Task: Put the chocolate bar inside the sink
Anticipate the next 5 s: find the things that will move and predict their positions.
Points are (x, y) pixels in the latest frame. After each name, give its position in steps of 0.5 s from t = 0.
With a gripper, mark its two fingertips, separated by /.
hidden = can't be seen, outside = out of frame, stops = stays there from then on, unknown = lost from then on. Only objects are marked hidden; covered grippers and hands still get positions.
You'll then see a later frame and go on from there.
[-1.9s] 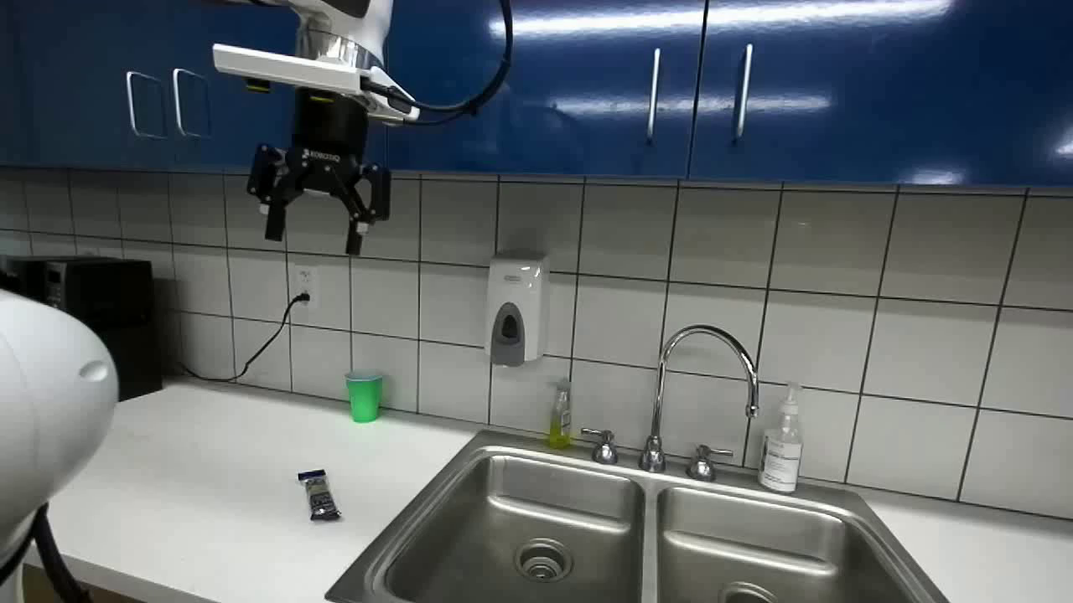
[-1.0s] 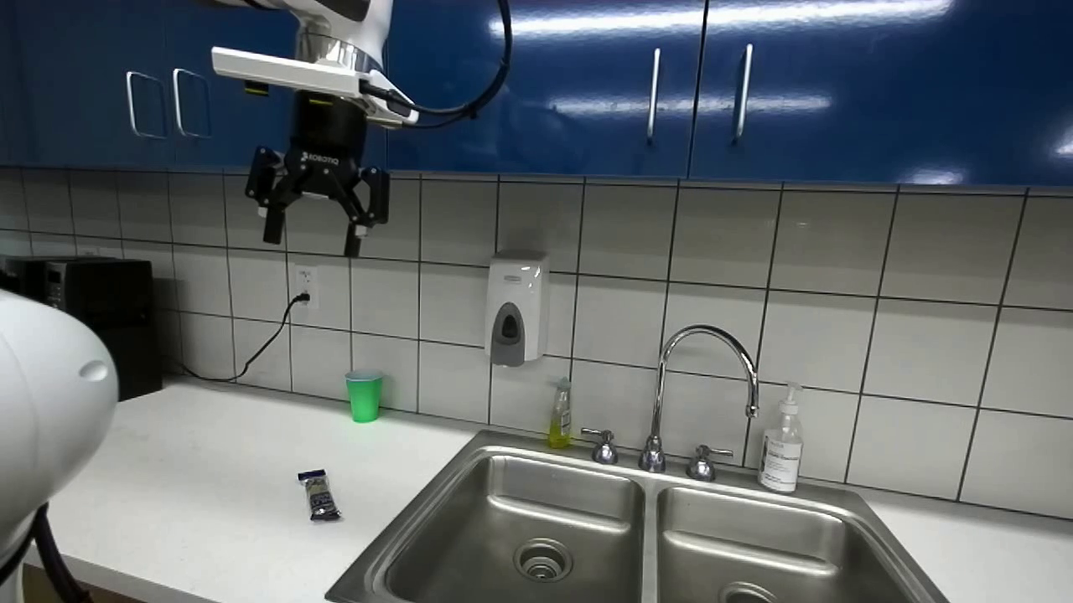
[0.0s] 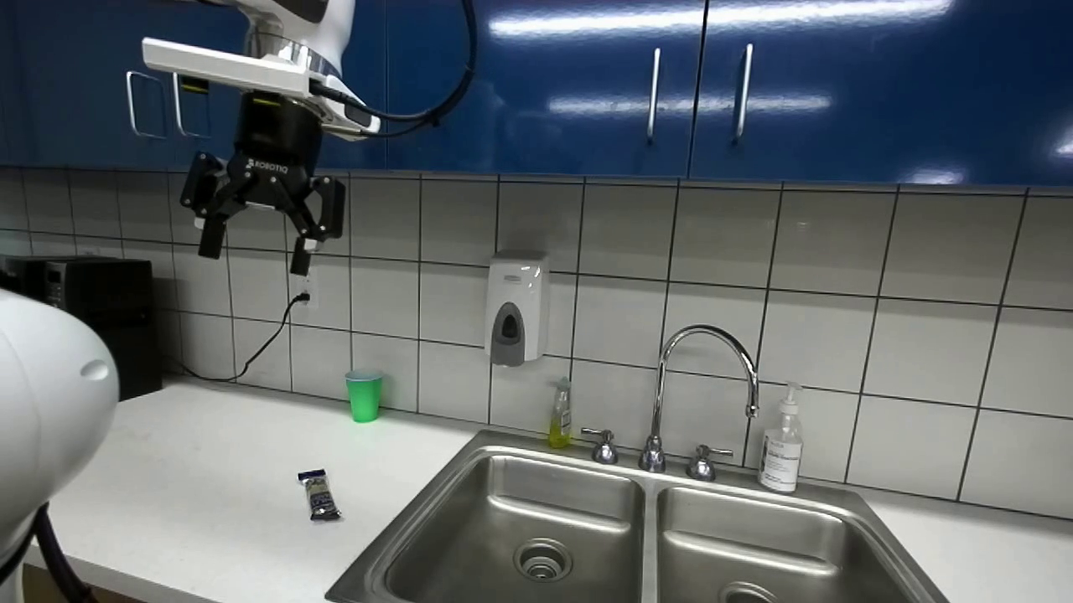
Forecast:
gripper: (300, 275)/(215, 260) (272, 312)/(189, 294) (275, 342)/(196, 329) (277, 375)/(201, 367) (286, 410)/(214, 406) (301, 434)/(236, 431) (304, 446)/(243, 444) (314, 457)/(256, 455) (327, 468)/(271, 466) stops

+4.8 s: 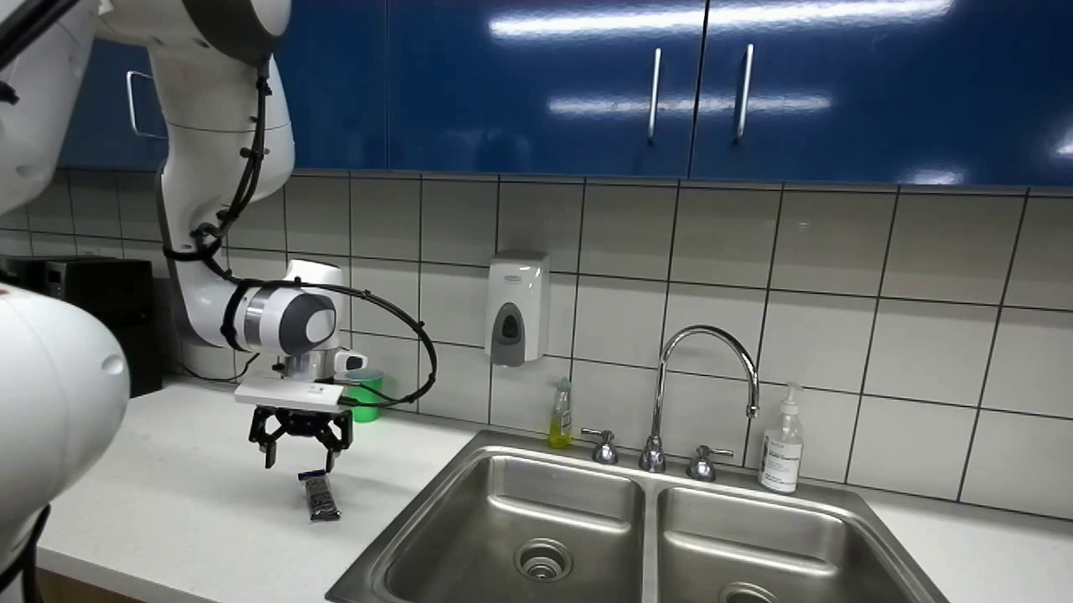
dark wrapped chocolate bar: (319, 496) (319, 496) (319, 496) (319, 496) (319, 496) (319, 496) (319, 496) (327, 496) (330, 492) (329, 477) (337, 464)
gripper: (328, 469)/(273, 467) (323, 467)/(267, 465) (332, 467)/(276, 470) (337, 470)/(282, 476) (339, 474)/(286, 481) (339, 486)/(285, 494) (344, 487)/(293, 495) (343, 492)/(317, 496) (341, 492)/(321, 495) (340, 474)/(321, 477) (347, 455)/(328, 458)

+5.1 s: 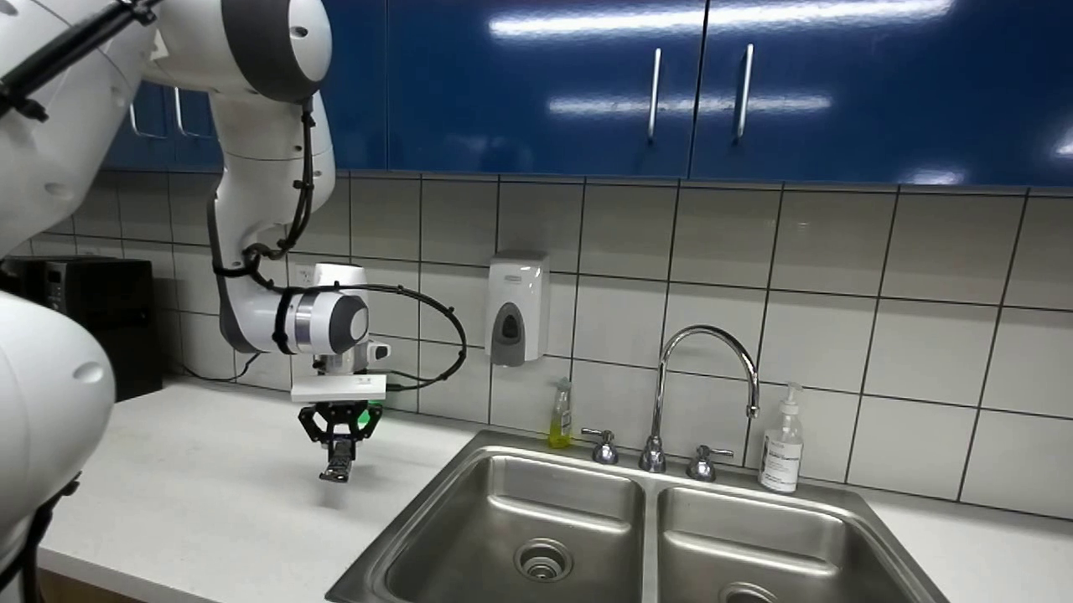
dark wrapped chocolate bar: (339, 461) (374, 465) (406, 474) (432, 489) (458, 505) (470, 526) (478, 549) (486, 571) (491, 578) (497, 584) (502, 589)
gripper: (352, 457)/(333, 459) (385, 463)/(367, 464) (425, 465)/(407, 465) (459, 478)/(441, 476) (485, 495)/(468, 493) (498, 519)/(480, 514) (505, 546)/(488, 540) (510, 566)/(493, 560) (514, 579)/(497, 574) (516, 588)/(500, 582) (517, 593)/(501, 587)

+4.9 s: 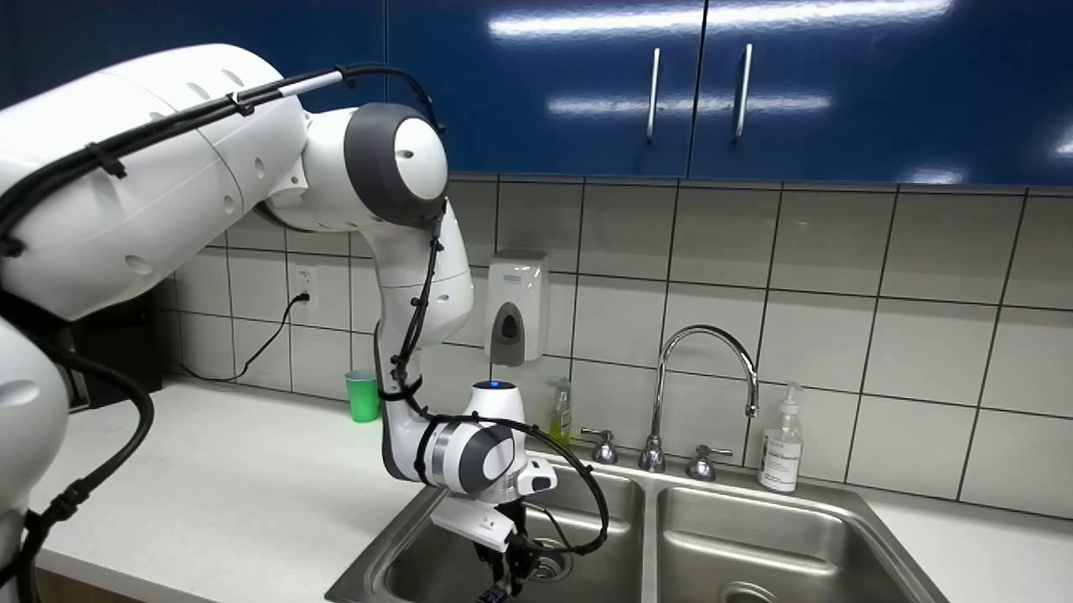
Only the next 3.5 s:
gripper: (517, 592)/(501, 586) (527, 589)/(494, 577) (523, 565)/(480, 552) (509, 533)/(468, 522) (503, 509)/(461, 500) (478, 495)/(433, 488) (448, 498)/(399, 492) (403, 506)/(350, 498)

